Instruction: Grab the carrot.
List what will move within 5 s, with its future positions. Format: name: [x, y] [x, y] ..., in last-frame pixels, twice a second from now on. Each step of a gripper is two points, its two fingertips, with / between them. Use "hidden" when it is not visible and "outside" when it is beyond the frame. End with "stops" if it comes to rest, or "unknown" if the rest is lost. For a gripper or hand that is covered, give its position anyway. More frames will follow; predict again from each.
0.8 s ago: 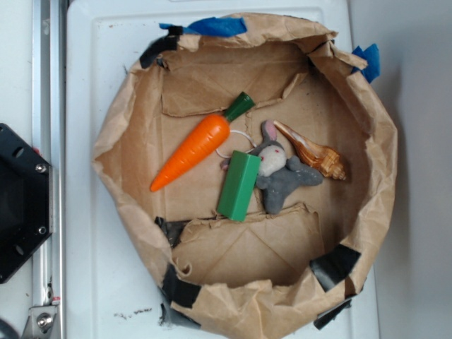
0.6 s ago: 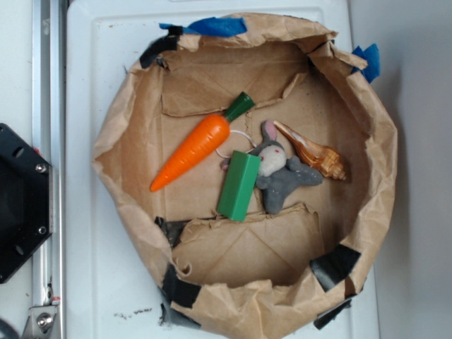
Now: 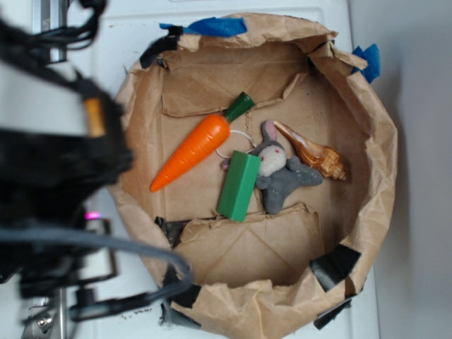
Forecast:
orange toy carrot: [201, 142] hidden [201, 142] [201, 142] [202, 142] [204, 144] [202, 149] [197, 149] [195, 149] [195, 147] [204, 153]
robot's right gripper: [75, 126]/[90, 237] [203, 102]/[234, 188] [201, 109]/[228, 176] [193, 109]/[221, 168] [203, 79]/[233, 135] [219, 104]/[244, 159] [231, 118]/[251, 167] [238, 133]/[248, 160] [226, 144]/[233, 167] [204, 142]/[219, 195] [204, 132]/[221, 189]

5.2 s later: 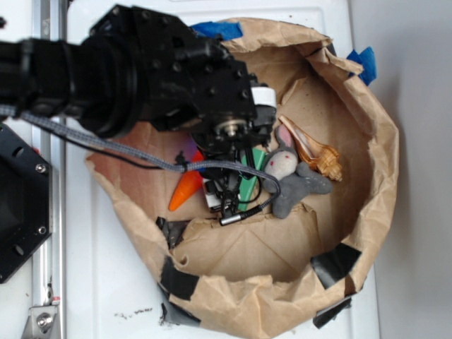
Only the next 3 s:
orange toy carrot: [208, 155] [210, 161] [210, 164] [211, 168] [212, 169] [207, 169] [225, 160]
green rectangular block: [248, 179] [251, 179] [254, 179] [258, 183] [259, 185] [260, 183] hidden
gray plush bunny: [291, 176] [295, 176] [299, 177] stops
robot's right gripper: [205, 131]/[223, 187] [209, 137]/[225, 194] [205, 139]/[222, 195] [210, 141]/[226, 194] [212, 149]/[226, 193] [210, 141]/[226, 190] [235, 123]/[253, 184]

